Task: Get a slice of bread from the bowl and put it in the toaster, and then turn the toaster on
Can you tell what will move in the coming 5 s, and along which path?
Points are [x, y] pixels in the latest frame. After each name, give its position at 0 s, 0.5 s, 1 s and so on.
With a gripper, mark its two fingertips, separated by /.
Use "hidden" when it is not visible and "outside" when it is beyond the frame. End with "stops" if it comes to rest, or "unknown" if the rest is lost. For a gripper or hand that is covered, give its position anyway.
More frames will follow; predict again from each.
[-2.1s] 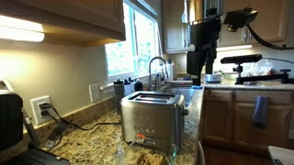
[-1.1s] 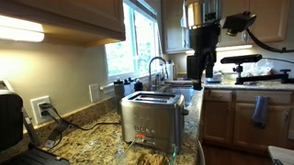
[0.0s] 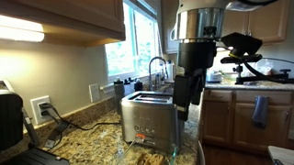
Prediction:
slice of bread: [151, 162] [151, 162] [151, 162] [151, 162] [151, 162] [151, 162] [151, 162] [151, 163] [151, 161] [152, 152] [152, 132]
gripper: [194, 104]/[183, 119] [194, 105]/[182, 119] [184, 112]/[172, 129] [167, 132]/[153, 154] [158, 148]/outside [149, 159]/outside [142, 161]/outside [142, 163]/outside [143, 163]/outside [146, 146]/[145, 148] [147, 114]/[145, 115]

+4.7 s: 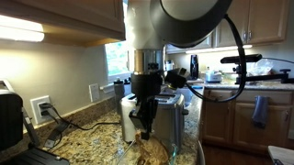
slice of bread: [153, 149] [151, 123] [150, 97] [152, 94] [154, 94] [153, 96] hidden hidden hidden hidden hidden
gripper: [147, 136]/[146, 138] [146, 105]/[145, 106] [147, 87]/[146, 88] [150, 77]/[149, 78] [152, 83]/[151, 84] [151, 88]/[149, 88] [151, 87]/[147, 90] [153, 84]/[145, 88] [154, 83]/[145, 88] [154, 81]/[145, 86] [158, 68]/[149, 71]

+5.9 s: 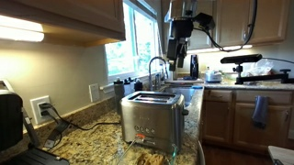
gripper: [180, 67]/[173, 71] [188, 77]/[182, 83] [188, 78]/[182, 83] [189, 74]/[183, 79] [197, 77]/[192, 81] [201, 90]/[200, 92] [192, 96]/[191, 97] [188, 103]/[187, 105] [188, 104]/[188, 105] [190, 110]/[189, 111] [186, 111]/[186, 112]

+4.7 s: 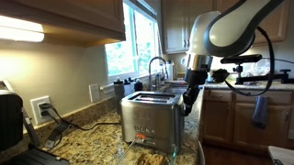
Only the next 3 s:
black toaster lever: [185, 114] [185, 116] [184, 123] [183, 126] stops
gripper: [188, 111]/[188, 112] [186, 113]/[185, 113] [186, 120]/[185, 120] [183, 123]/[183, 124] [183, 122]/[182, 122] [183, 104]/[182, 104] [188, 82]/[185, 83]

